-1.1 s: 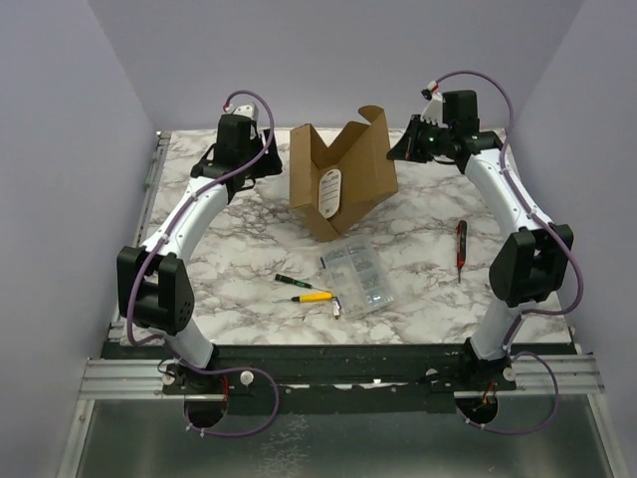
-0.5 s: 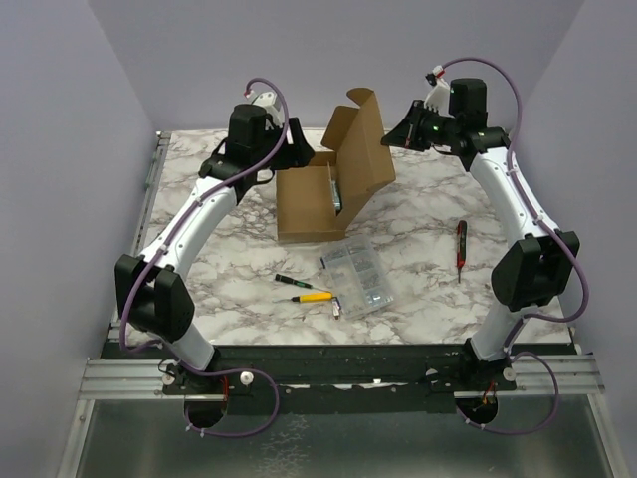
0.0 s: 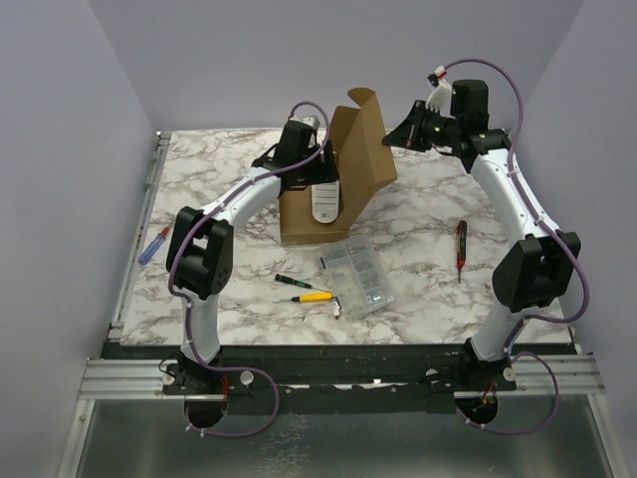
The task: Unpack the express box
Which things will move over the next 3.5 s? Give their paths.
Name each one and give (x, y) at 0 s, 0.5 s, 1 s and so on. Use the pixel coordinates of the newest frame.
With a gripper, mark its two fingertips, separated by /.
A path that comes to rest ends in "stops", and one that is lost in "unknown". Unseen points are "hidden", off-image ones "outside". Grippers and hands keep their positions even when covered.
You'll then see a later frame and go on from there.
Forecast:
brown cardboard box with hinged lid: (338, 178) (338, 179) (338, 179) (339, 179) (342, 173) (344, 163) (343, 159) (337, 164)
white oval packaged item: (325, 199) (324, 200) (324, 200) (329, 199) (313, 171) (264, 199) (233, 256) (238, 262)
robot's left gripper: (317, 178)/(339, 176) (310, 185)/(337, 182) (301, 202)/(322, 195) (324, 203)/(328, 200) (317, 181)/(317, 181) (249, 172)/(249, 172) (232, 247)/(232, 247) (212, 253)/(234, 241)
robot's right gripper: (384, 141)/(384, 141) (384, 142)/(384, 142) (384, 143)/(384, 143) (384, 143)/(384, 143) (388, 139)/(388, 139) (381, 114)/(381, 114) (375, 103)/(390, 105) (413, 104)/(442, 106)

